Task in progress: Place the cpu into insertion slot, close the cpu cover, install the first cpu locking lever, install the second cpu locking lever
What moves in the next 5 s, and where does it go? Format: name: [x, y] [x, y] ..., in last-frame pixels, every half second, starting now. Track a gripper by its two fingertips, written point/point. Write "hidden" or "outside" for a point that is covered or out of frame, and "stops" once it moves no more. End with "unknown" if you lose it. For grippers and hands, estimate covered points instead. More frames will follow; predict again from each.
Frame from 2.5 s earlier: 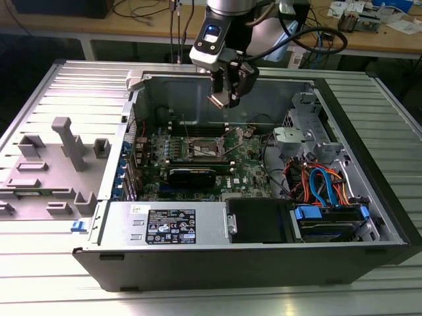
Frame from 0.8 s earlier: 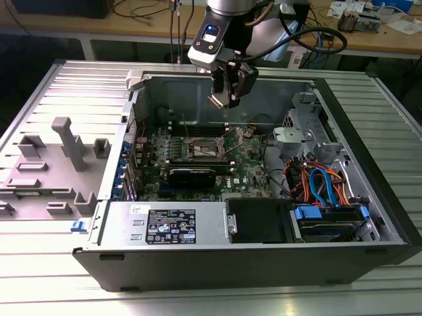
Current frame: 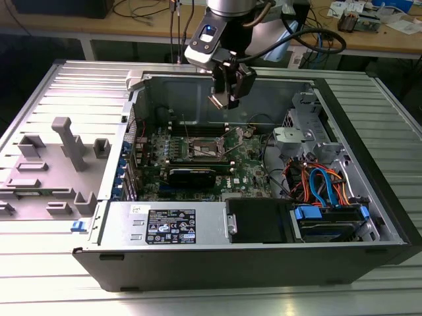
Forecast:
silver CPU chip: [221, 100] [221, 101] [218, 103] [216, 103] [216, 103] [216, 103] [216, 104] [216, 107] [215, 109] [214, 110] [212, 112]
gripper: [231, 108]/[220, 95] [230, 109]/[221, 96] [227, 111]/[220, 98] [224, 112]/[218, 98] [225, 112]/[218, 98] [224, 112]/[218, 98] [224, 113]/[218, 99] [223, 116]/[219, 102] [223, 118]/[219, 104] [222, 118]/[218, 104] [219, 120]/[216, 106]

